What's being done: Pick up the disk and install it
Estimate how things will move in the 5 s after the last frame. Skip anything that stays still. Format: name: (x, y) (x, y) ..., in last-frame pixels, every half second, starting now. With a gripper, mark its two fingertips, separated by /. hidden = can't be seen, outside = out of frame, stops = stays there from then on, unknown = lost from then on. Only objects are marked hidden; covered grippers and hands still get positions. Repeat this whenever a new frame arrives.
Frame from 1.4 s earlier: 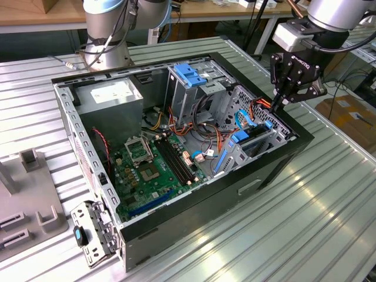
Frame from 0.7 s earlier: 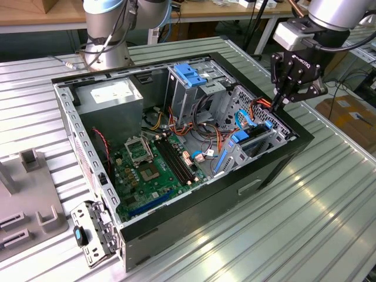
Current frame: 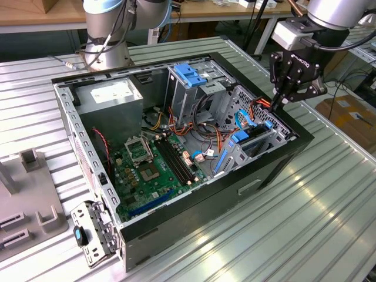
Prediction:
black SATA power connector: (271, 110) (271, 111) (271, 111) (270, 111) (270, 112) (270, 112) (268, 114) (265, 117) (262, 120) (260, 122) (260, 123)
gripper: (277, 104)/(279, 106) (276, 105)/(278, 107) (276, 105)/(278, 107) (276, 105)/(278, 107) (276, 106)/(278, 108) (276, 106)/(278, 108) (274, 107)/(276, 109) (271, 110)/(273, 112) (268, 113)/(270, 116) (265, 116)/(267, 119) (265, 116)/(266, 119)

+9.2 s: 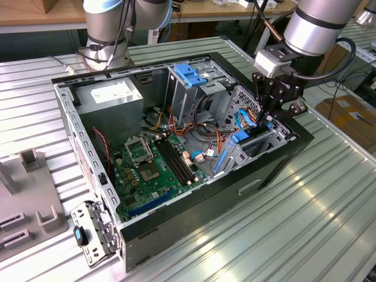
gripper: (262, 120)/(264, 122) (261, 121)/(263, 123) (262, 120)/(264, 122) (262, 120)/(264, 122) (261, 120)/(263, 122) (260, 122)/(262, 124) (260, 123)/(262, 125) (259, 122)/(263, 126) (258, 117)/(266, 125) (262, 110)/(271, 118) (264, 107)/(273, 115)

